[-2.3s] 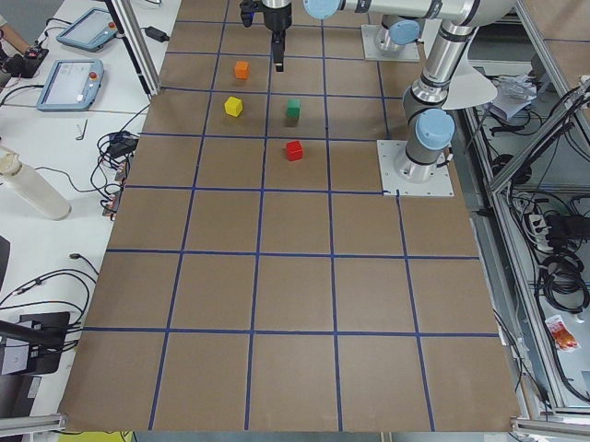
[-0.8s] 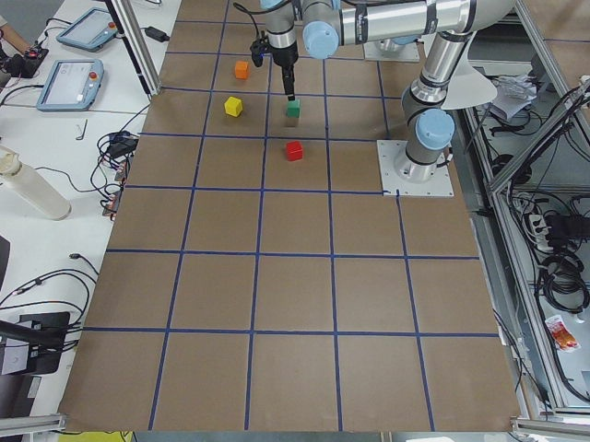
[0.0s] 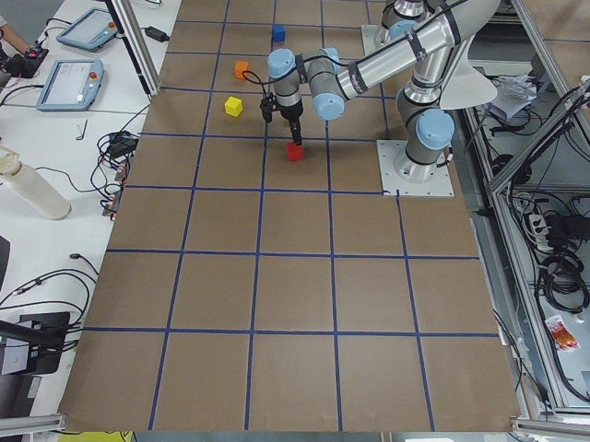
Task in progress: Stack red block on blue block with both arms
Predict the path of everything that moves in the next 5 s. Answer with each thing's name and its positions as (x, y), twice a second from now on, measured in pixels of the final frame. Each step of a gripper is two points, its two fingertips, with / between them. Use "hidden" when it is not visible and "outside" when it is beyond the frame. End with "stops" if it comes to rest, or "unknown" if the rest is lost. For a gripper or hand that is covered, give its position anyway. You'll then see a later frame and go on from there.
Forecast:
red block: (294, 151) (294, 151) (287, 128) (280, 103) (274, 89) (271, 89) stops
robot's left gripper: (299, 145)/(296, 127) (300, 155)/(297, 139) (290, 149)/(289, 138) (278, 115)/(281, 104) (274, 86)/(278, 77) (269, 88)/(271, 79) (270, 92)/(274, 78) (259, 79)/(264, 63) (265, 73)/(271, 57) (274, 68)/(280, 52) (268, 69)/(273, 51)
robot's right gripper: outside outside outside outside outside outside outside outside (284, 1)/outside (269, 24)/(269, 14) (267, 59)/(266, 46)

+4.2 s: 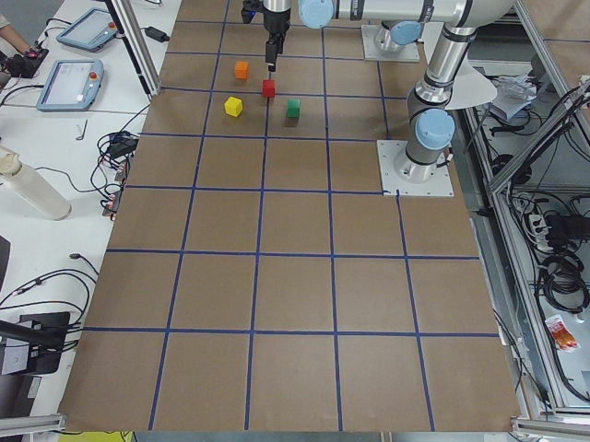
red block: (268, 88) (268, 88) (268, 88) (268, 88) (268, 88) (269, 78) (270, 62) (271, 52) hidden hidden hidden
robot's right gripper: (277, 8)/outside (266, 44)/(266, 33) (268, 69)/(268, 56) (267, 87)/(267, 74) (268, 92)/(269, 79) (269, 92)/(270, 84) (269, 77)/(270, 69) (273, 36)/(273, 28) (275, 17)/(273, 10) (275, 20)/(272, 13) (279, 22)/(277, 16)

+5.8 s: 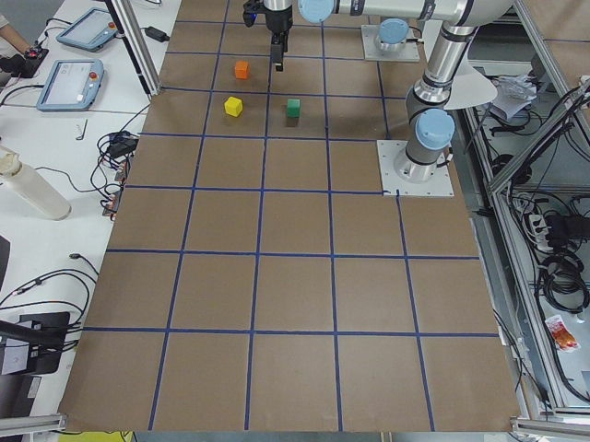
robot's right gripper: (283, 26)/(280, 19) (282, 26)/(279, 19) (282, 26)/(279, 20) (282, 26)/(279, 20) (282, 26)/(278, 15) (285, 12)/outside outside outside outside stops

